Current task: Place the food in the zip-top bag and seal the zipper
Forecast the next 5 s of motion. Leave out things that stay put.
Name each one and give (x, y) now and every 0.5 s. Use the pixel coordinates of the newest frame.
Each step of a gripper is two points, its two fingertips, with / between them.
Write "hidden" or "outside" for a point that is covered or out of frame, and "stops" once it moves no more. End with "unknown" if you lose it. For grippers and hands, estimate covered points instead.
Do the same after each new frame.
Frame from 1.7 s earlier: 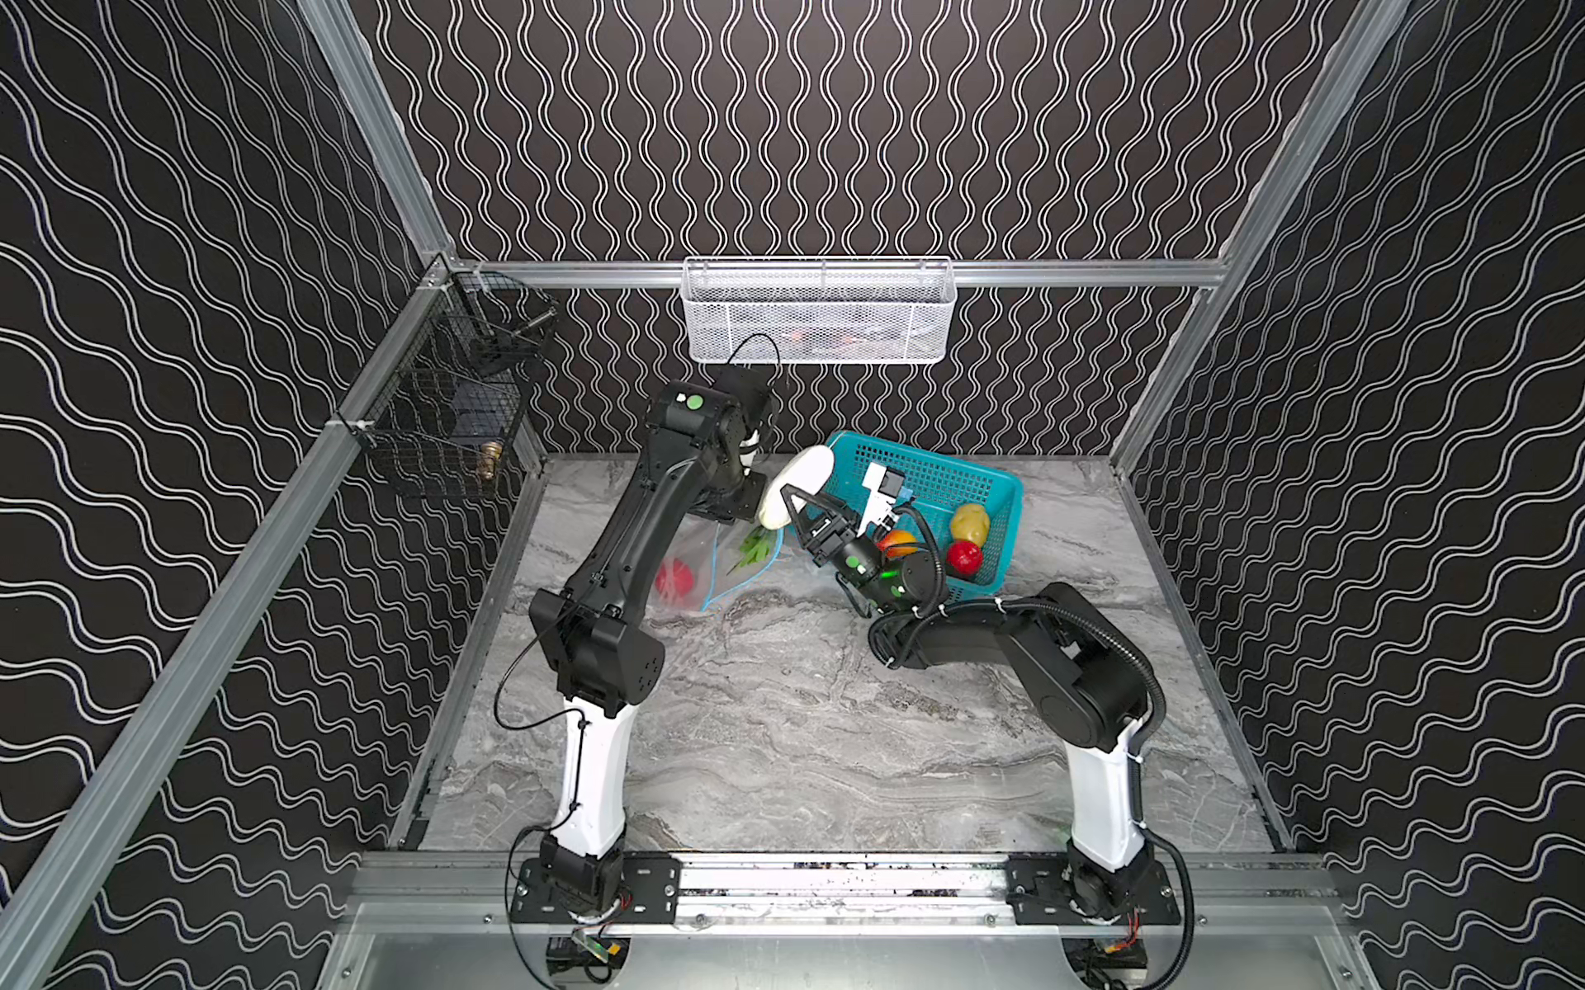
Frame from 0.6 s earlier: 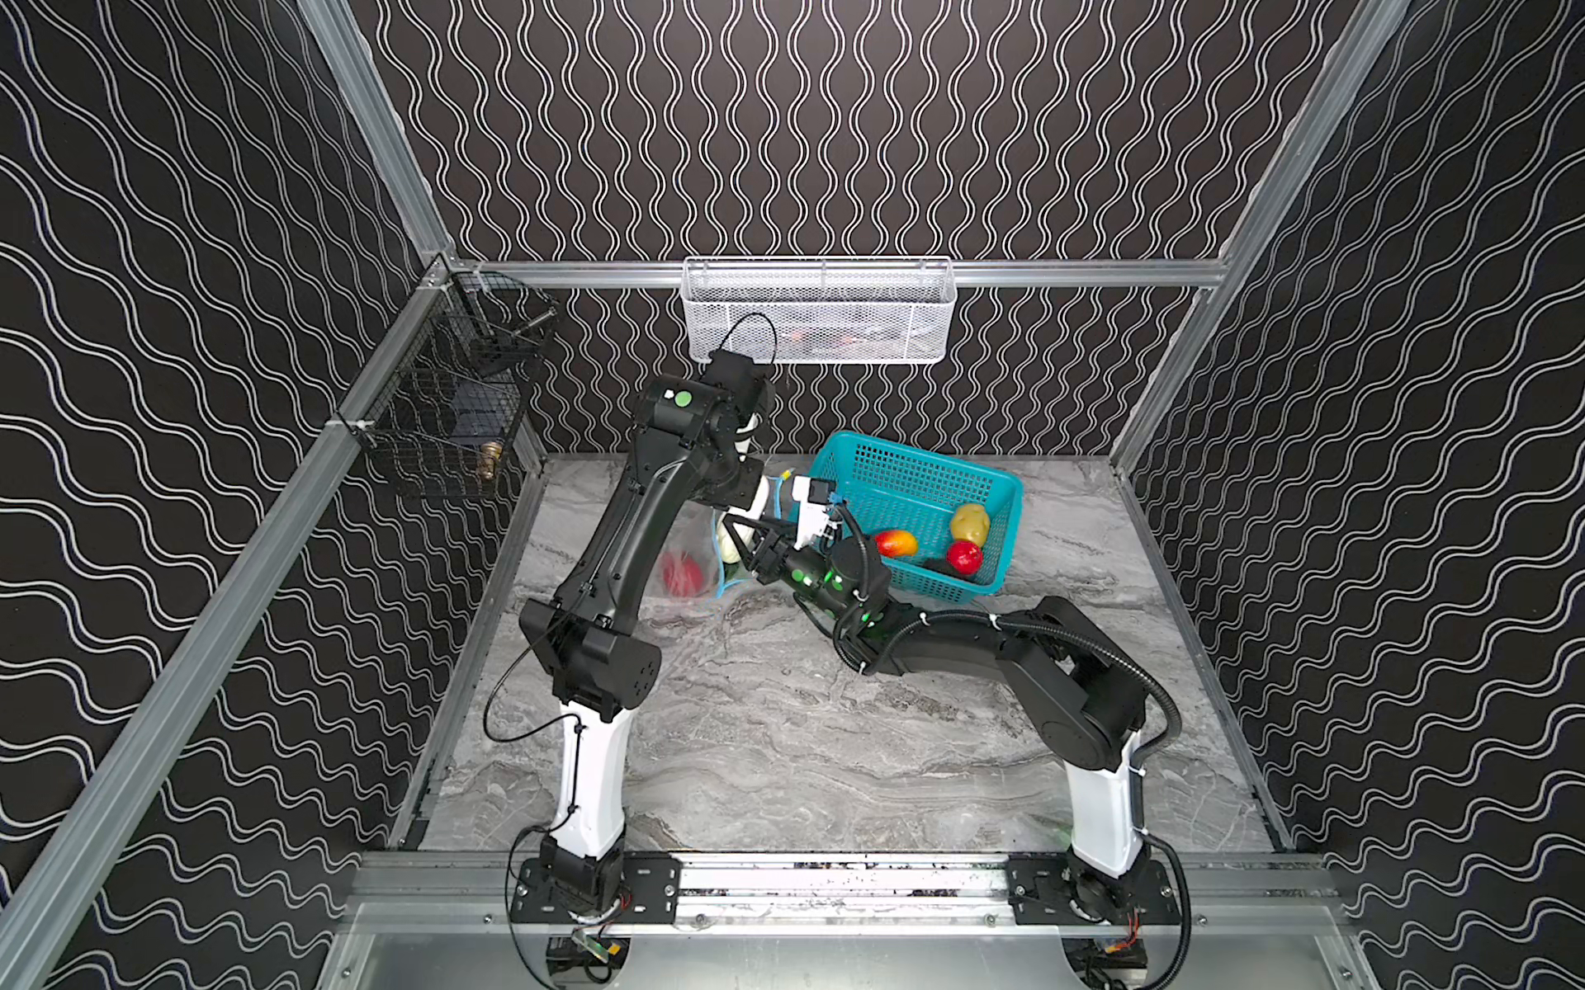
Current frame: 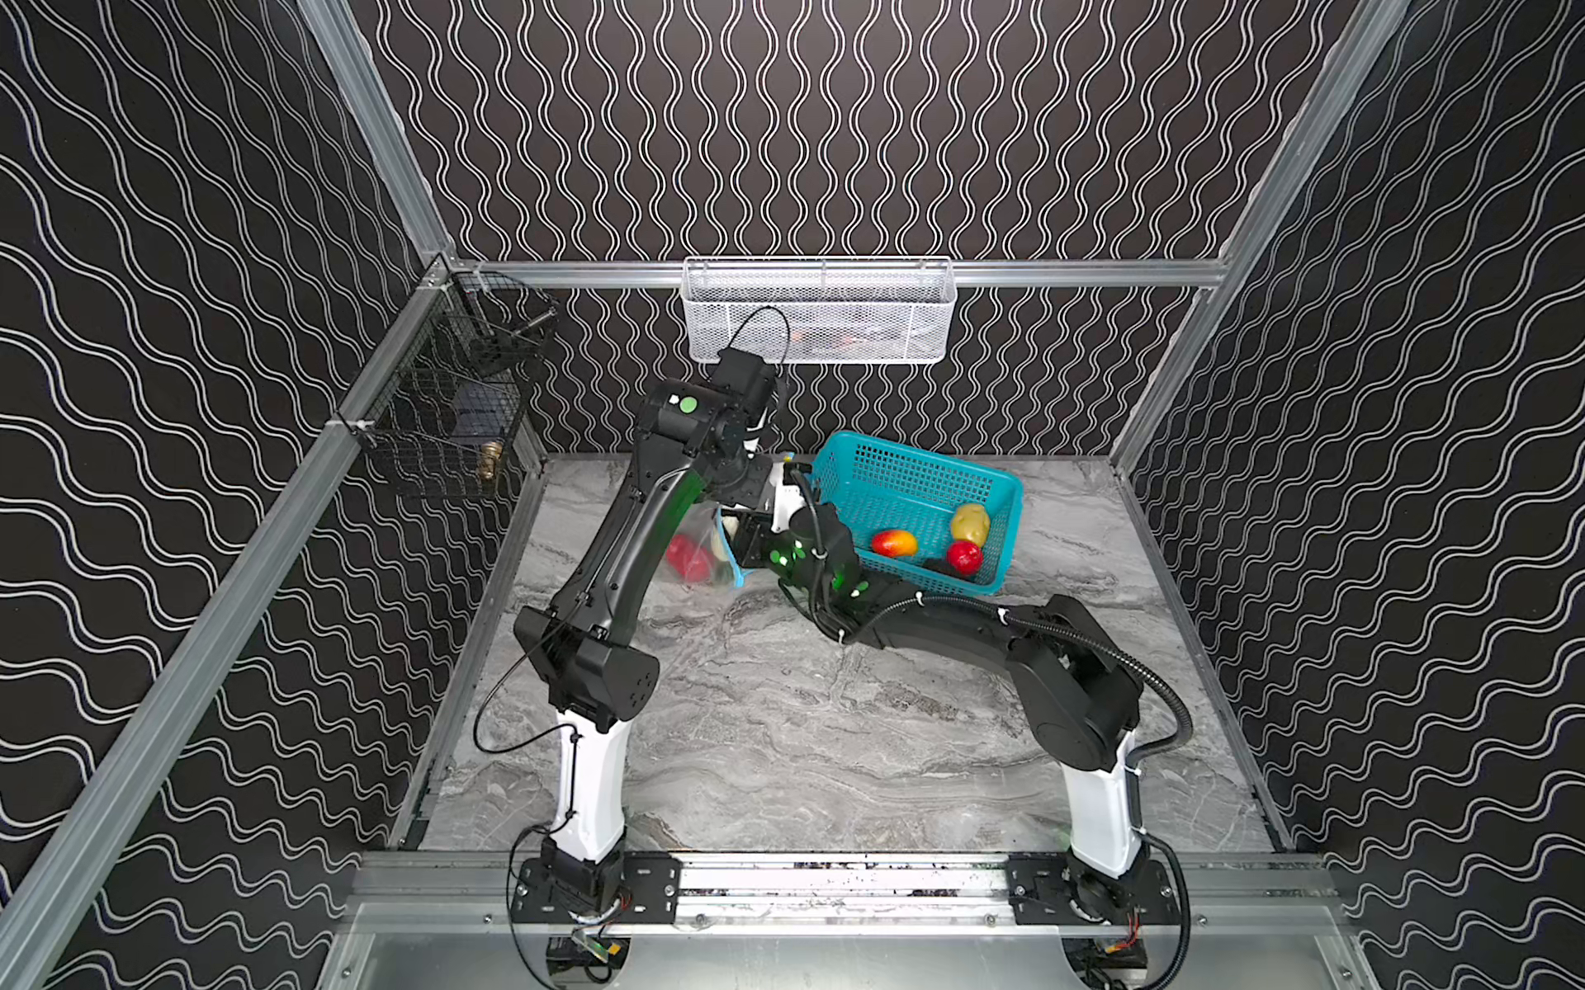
clear zip-top bag: (716, 537) (720, 545) (723, 555) (739, 539) (748, 536) (750, 537) (752, 535) (749, 541) (744, 546) (725, 545) (725, 543)
white radish with green leaves: (716, 554) (728, 575) (731, 593) (739, 573) (741, 567) (741, 570) (743, 570) (731, 571) (720, 576) (702, 571) (702, 567)
left gripper: (738, 502)/(745, 502) (744, 502)/(752, 502) (751, 504)/(759, 504) (761, 507)/(768, 507) (768, 512)/(775, 512) (770, 520)/(778, 520) (770, 516)/(778, 516) (768, 523)/(776, 523) (764, 533)/(771, 533) (741, 531)/(748, 531) (738, 526)/(745, 526)
right gripper: (726, 544)/(728, 510) (734, 549)/(738, 512) (747, 549)/(754, 512) (756, 545)/(766, 508) (792, 535)/(791, 499) (838, 509)/(834, 475) (847, 496)/(854, 460) (873, 501)/(881, 468) (875, 514)/(879, 482) (876, 535)/(875, 503) (879, 547)/(874, 515)

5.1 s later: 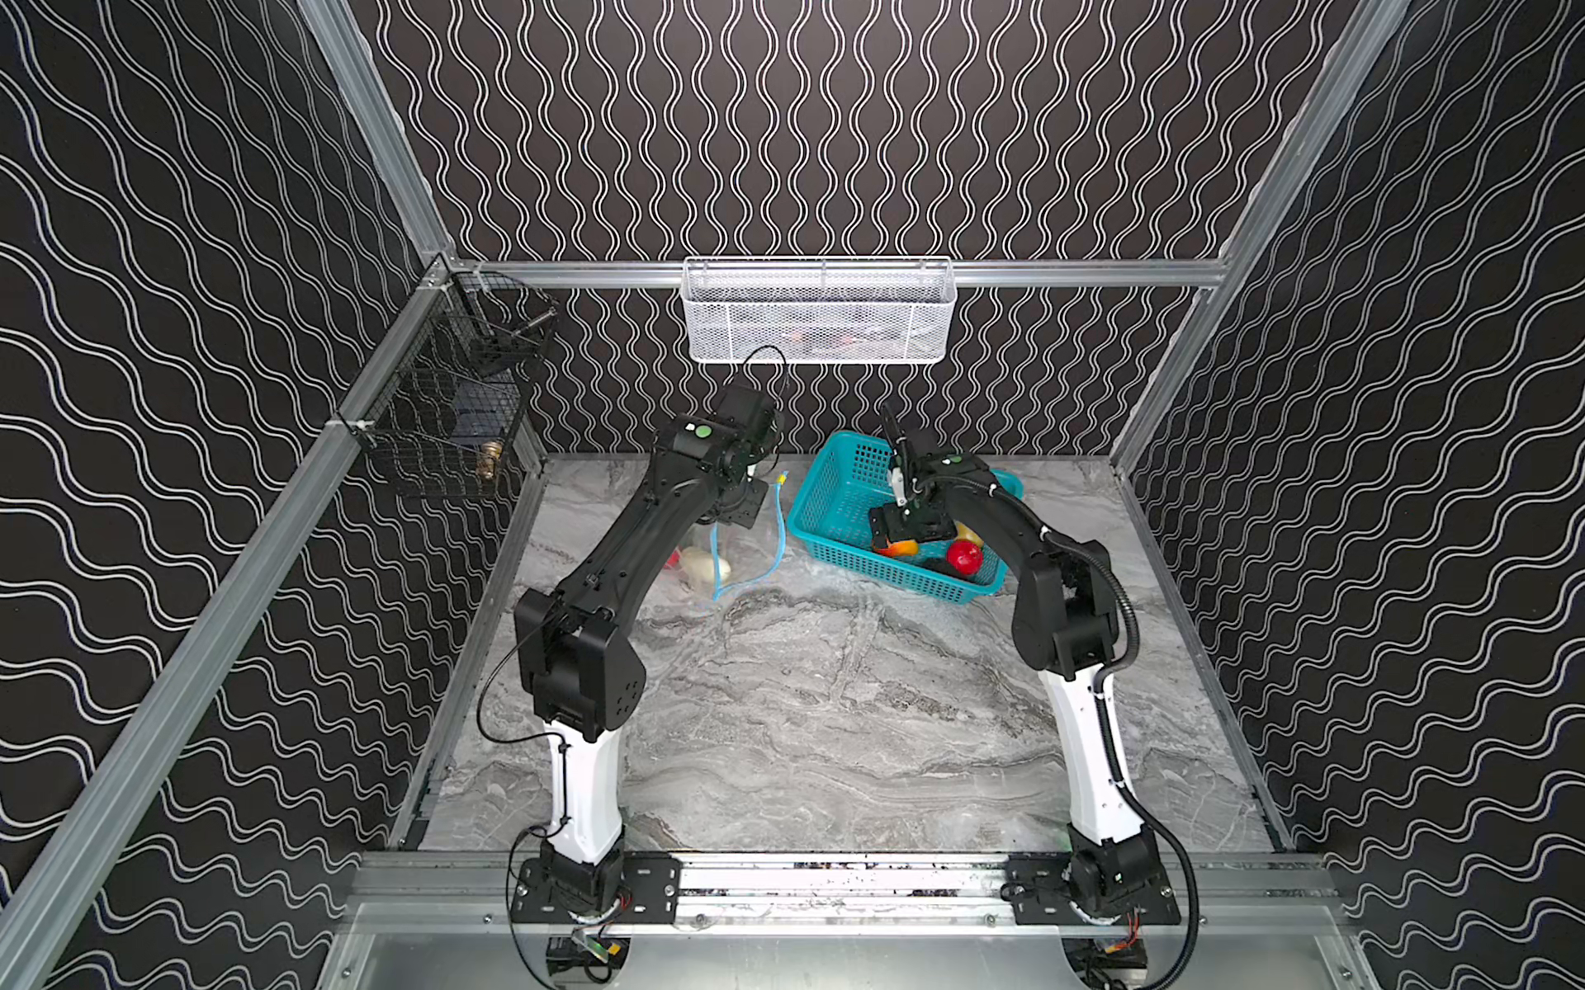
red-orange mango: (894, 544) (901, 544) (904, 532) (908, 520) (913, 513) (910, 506) (902, 493) (883, 482) (850, 478) (817, 485) (791, 494)
right gripper: (879, 549)/(874, 517) (884, 552)/(879, 522) (894, 540)/(892, 510) (902, 529)/(898, 500) (908, 525)/(907, 492) (907, 519)/(909, 486) (898, 509)/(904, 477) (878, 499)/(887, 467) (844, 496)/(854, 463) (812, 504)/(822, 470) (785, 512)/(795, 478)

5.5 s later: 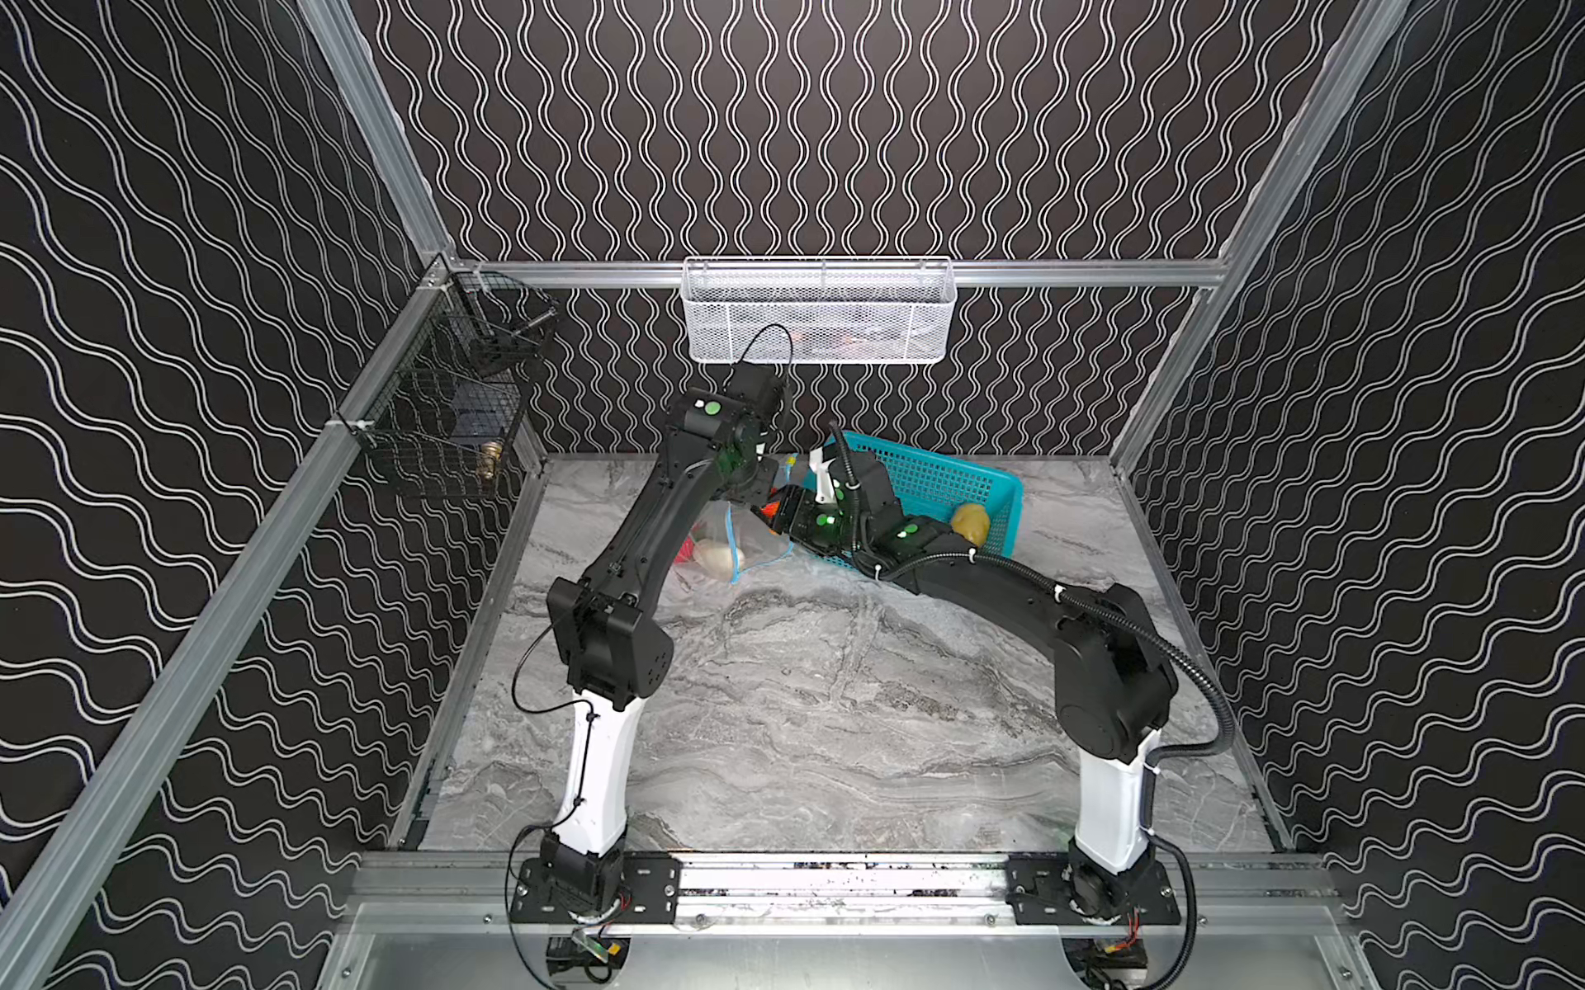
red-orange mango: (775, 510) (753, 526) (729, 539) (710, 532) stops
right gripper: (765, 525)/(778, 493) (752, 525)/(766, 492) (750, 522)/(765, 488) (755, 521)/(771, 486) (765, 512)/(778, 480) (775, 490)/(785, 458) (792, 495)/(805, 460) (809, 505)/(821, 471) (840, 497)/(852, 461) (875, 491)/(887, 458) (907, 488)/(926, 462)

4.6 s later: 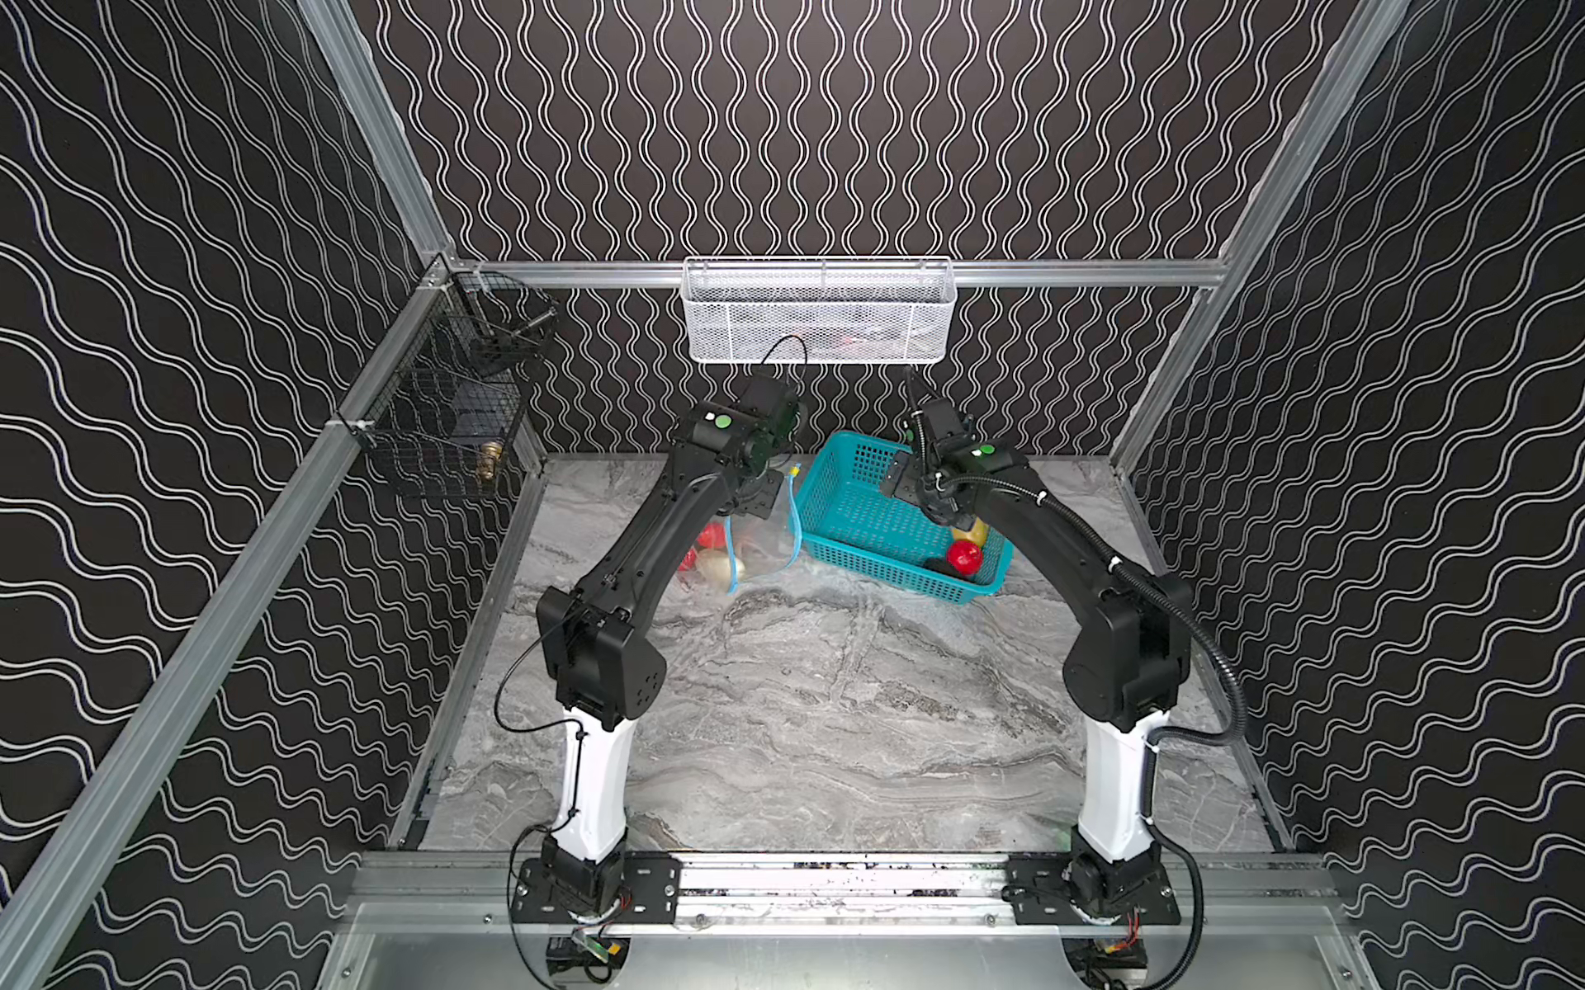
right gripper: (882, 490)/(894, 458) (914, 488)/(934, 463) (916, 497)/(941, 478) (920, 507)/(954, 501) (923, 517)/(966, 526) stops

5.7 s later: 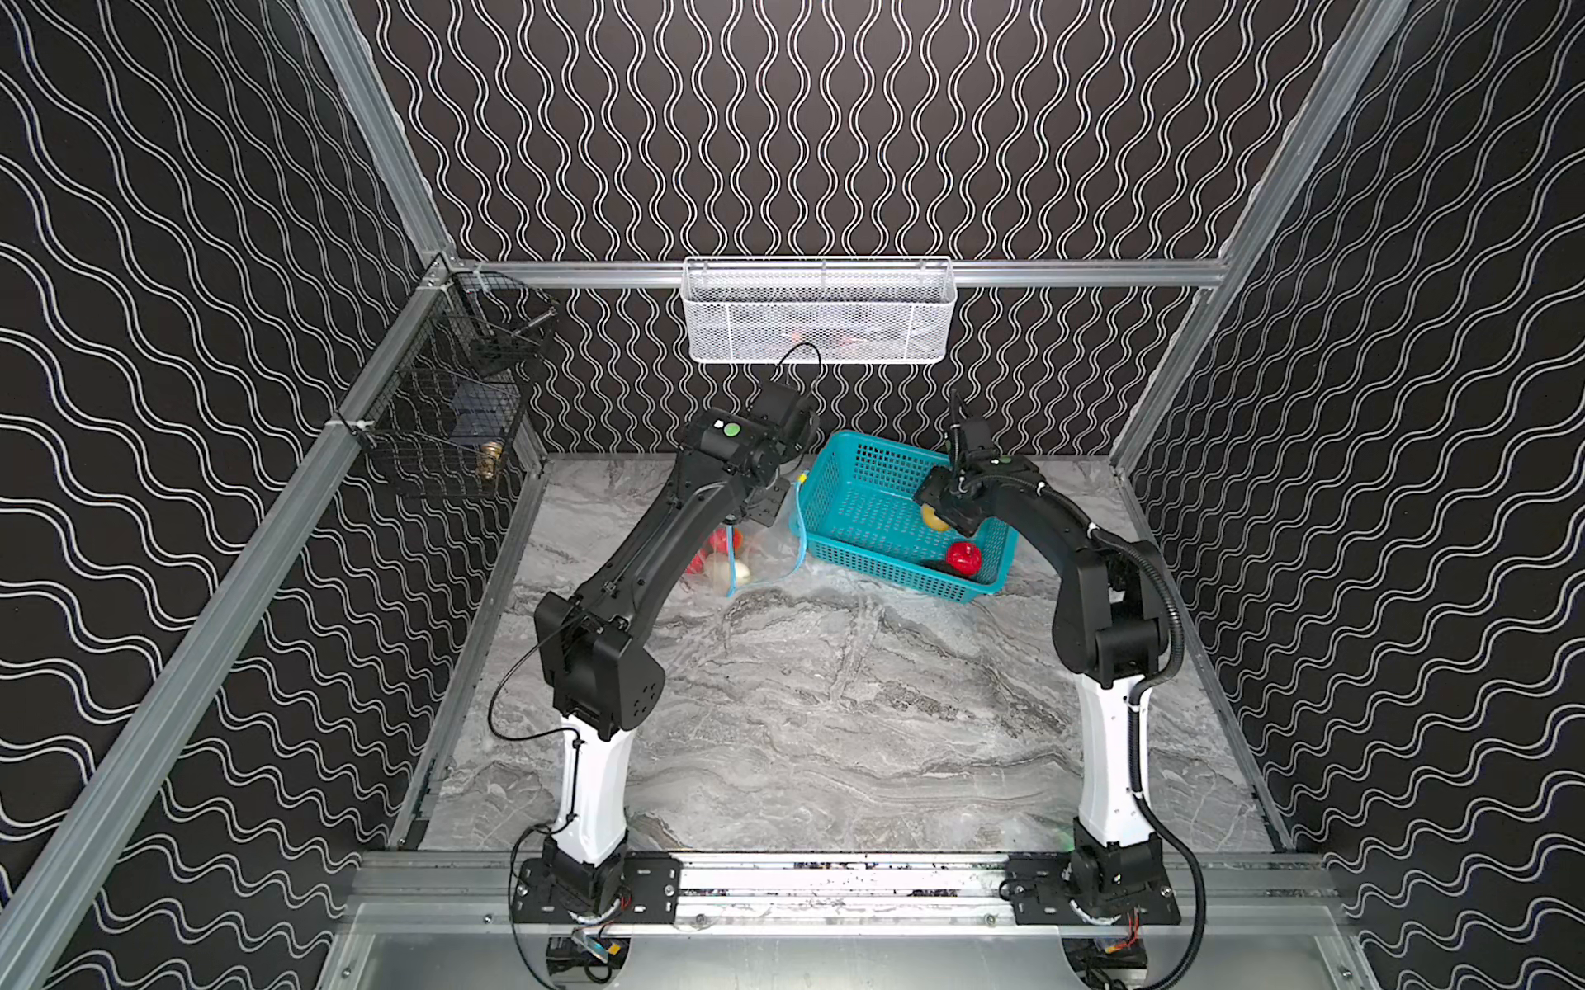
yellow potato: (936, 512) (930, 507) (925, 501) (920, 510) (907, 510) (859, 497) (835, 506) (810, 519) (791, 538) (772, 540) (745, 549)
right gripper: (919, 497)/(956, 525) (914, 491)/(950, 520) (910, 484)/(945, 516) (907, 491)/(940, 525) (895, 489)/(927, 525) (844, 478)/(874, 512) (818, 484)/(847, 519) (796, 501)/(822, 532) (775, 521)/(803, 548) (758, 521)/(786, 552) (745, 516)/(773, 550)

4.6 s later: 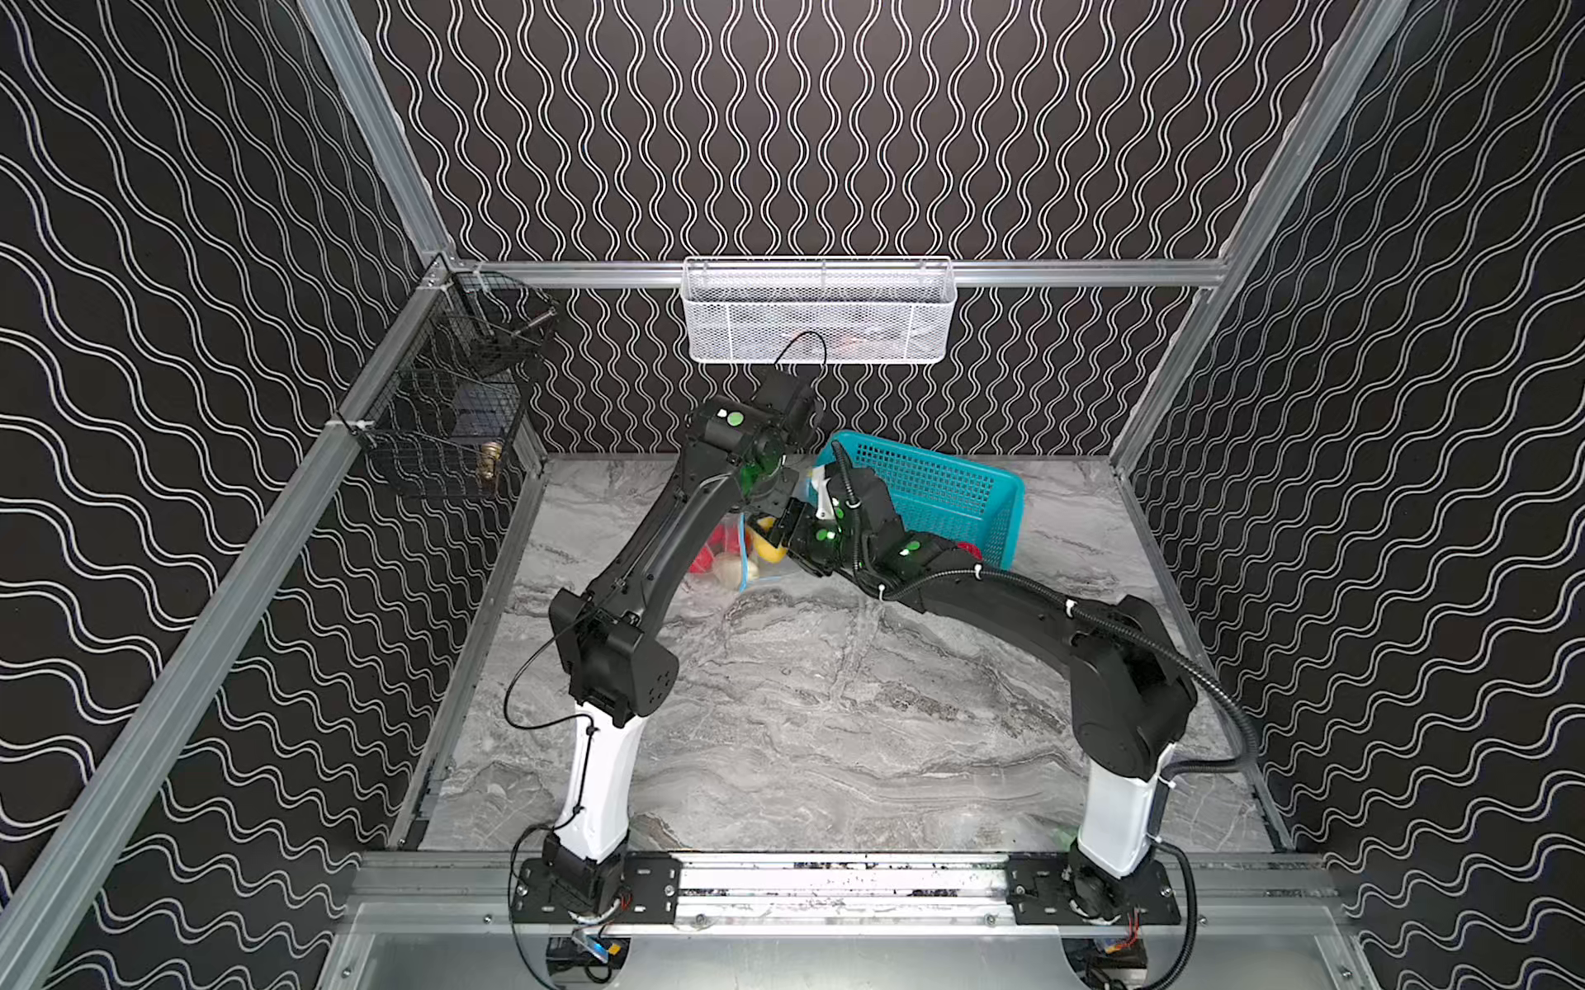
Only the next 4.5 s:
white radish with green leaves: (733, 567) (743, 569) (752, 571) (765, 579) (772, 584) (783, 588) (781, 587) (778, 587) stops
red-orange mango: (726, 540) (722, 544) (727, 546) (744, 553) (750, 558) stops
round red fruit: (698, 559) (696, 563) (703, 566) (715, 572) (720, 578) (731, 593) stops
right gripper: (755, 520)/(783, 552) (743, 516)/(770, 550) (744, 515)/(769, 549) (751, 515)/(772, 551) (757, 515)/(777, 552) (776, 497)/(780, 532) (786, 489)/(786, 523) (794, 482)/(801, 516) (827, 470)/(839, 507) (856, 476)/(871, 511)

